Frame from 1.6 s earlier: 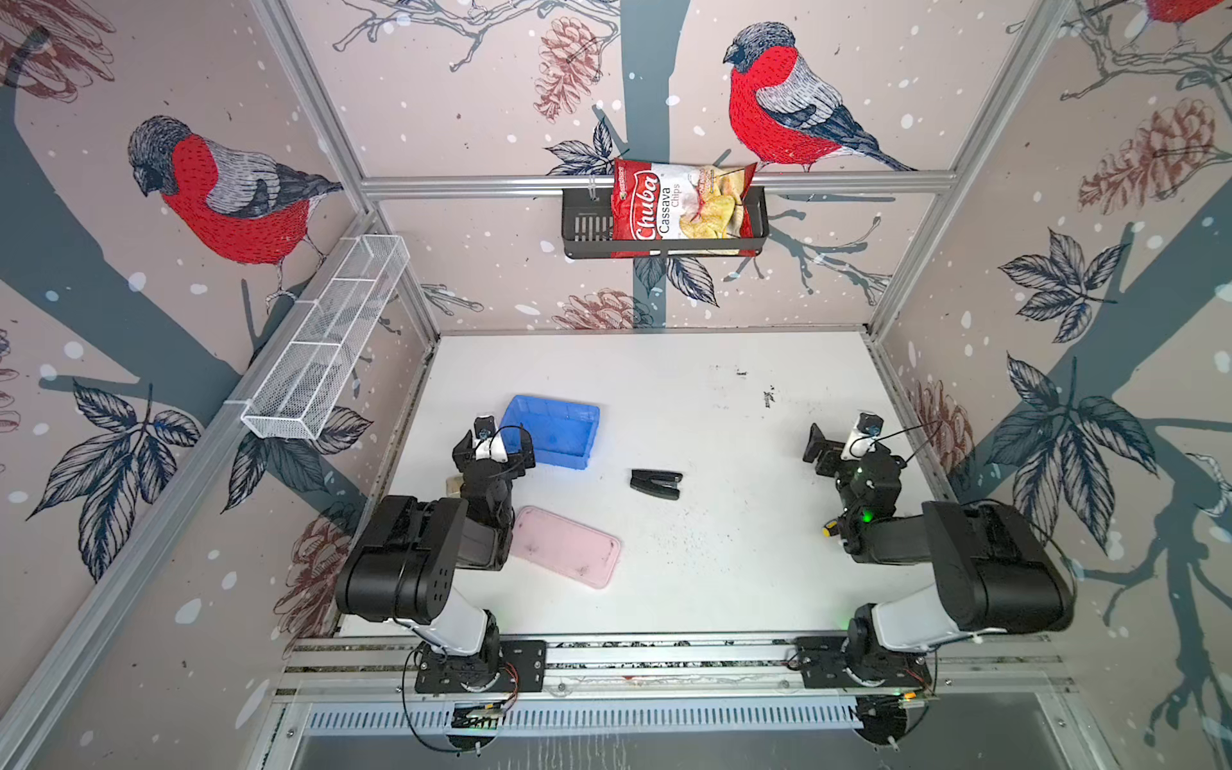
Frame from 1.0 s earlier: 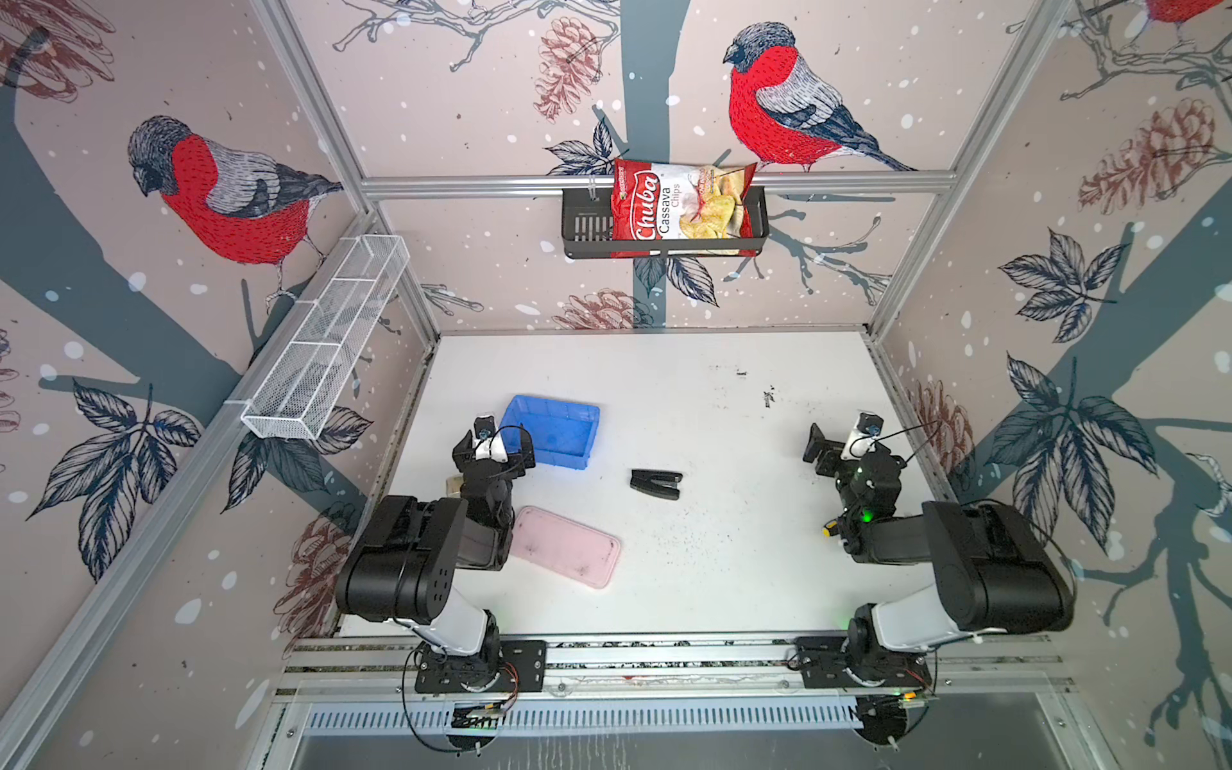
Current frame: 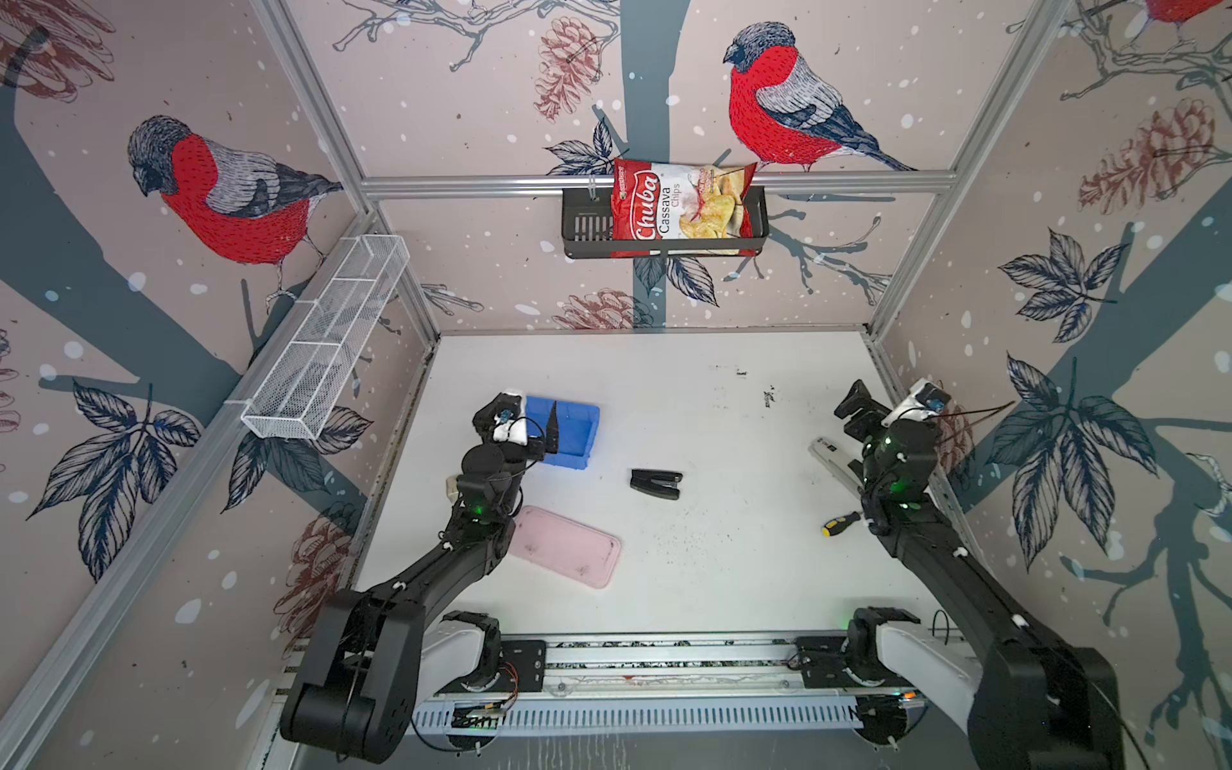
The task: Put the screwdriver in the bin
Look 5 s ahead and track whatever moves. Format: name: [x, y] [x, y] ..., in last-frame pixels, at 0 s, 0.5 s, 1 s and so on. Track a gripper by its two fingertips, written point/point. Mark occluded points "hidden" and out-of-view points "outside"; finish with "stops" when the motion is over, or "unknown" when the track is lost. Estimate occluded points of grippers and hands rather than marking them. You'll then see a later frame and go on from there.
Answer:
black and yellow screwdriver: [855, 518] [855, 518] [855, 518] [855, 518] [855, 518] [855, 518] [857, 517] [863, 489] [856, 416] [772, 381] [708, 364]
left gripper: [499, 397]/[554, 402] [593, 419]/[630, 446] [670, 440]/[692, 485] [676, 454]/[697, 498] [676, 454]/[697, 497] [676, 455]/[696, 497] [677, 454]/[697, 497] [683, 436]/[703, 479] [680, 395]/[706, 431] [669, 390]/[702, 413] [669, 386]/[697, 402]
right gripper: [857, 381]/[916, 385] [847, 427]/[898, 434] [839, 470]/[882, 482] [840, 495]/[874, 518] [840, 498]/[865, 526] [836, 505]/[857, 528] [842, 513]/[853, 526] [850, 489]/[859, 500] [843, 421]/[853, 431] [764, 382]/[773, 394] [701, 361]/[710, 373]

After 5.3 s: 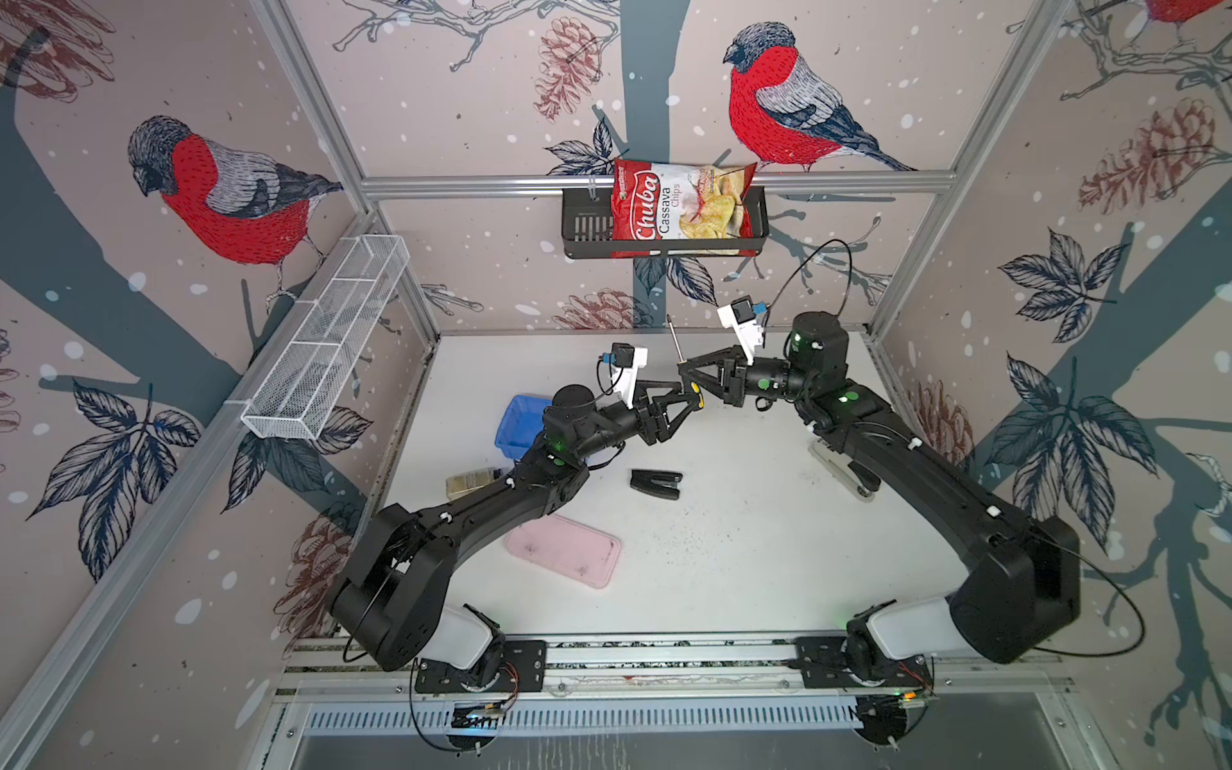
black and yellow screwdriver: [687, 370] [680, 375] [674, 381] [623, 381] [564, 400] hidden hidden hidden [554, 425] stops
left gripper: [680, 385]/[695, 402] [680, 391]/[694, 402] [681, 397]/[693, 402] [639, 393]/[650, 397] [586, 399]/[598, 404] [561, 415]/[573, 419] [557, 429]/[568, 432] [556, 435]/[571, 439] [545, 432]/[572, 441] [529, 413]/[569, 416] [509, 390]/[559, 387]
right gripper: [680, 366]/[687, 375] [674, 372]/[681, 381] [668, 377]/[676, 387] [667, 376]/[655, 408] [651, 393]/[632, 432] [642, 402]/[622, 445] [640, 405]/[621, 450] [641, 406]/[623, 450] [642, 404]/[626, 447] [671, 384]/[644, 419] [717, 373]/[731, 386]

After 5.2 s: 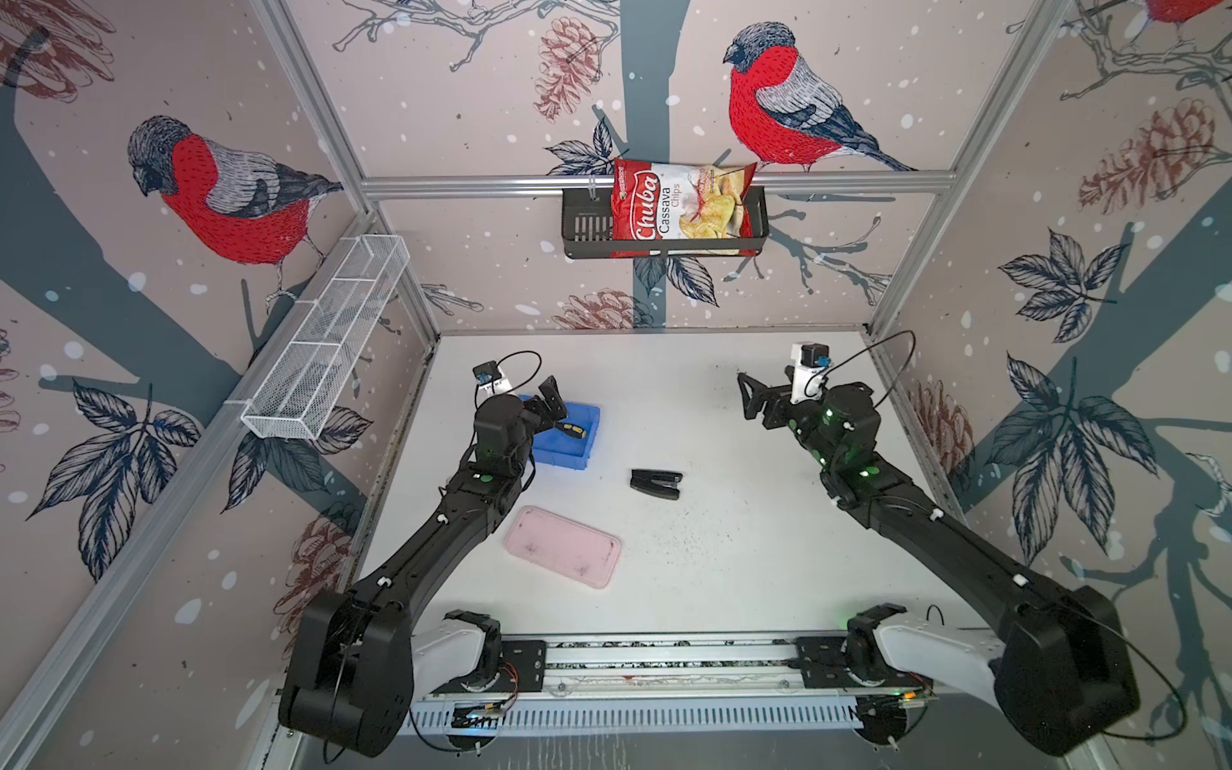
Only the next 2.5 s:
left gripper: [499, 381]/[552, 377] [487, 416]/[545, 412] [473, 419]/[531, 417] [468, 440]/[525, 438] stops
right gripper: [739, 373]/[789, 373] [803, 402]/[851, 408] [822, 422]/[871, 428] stops

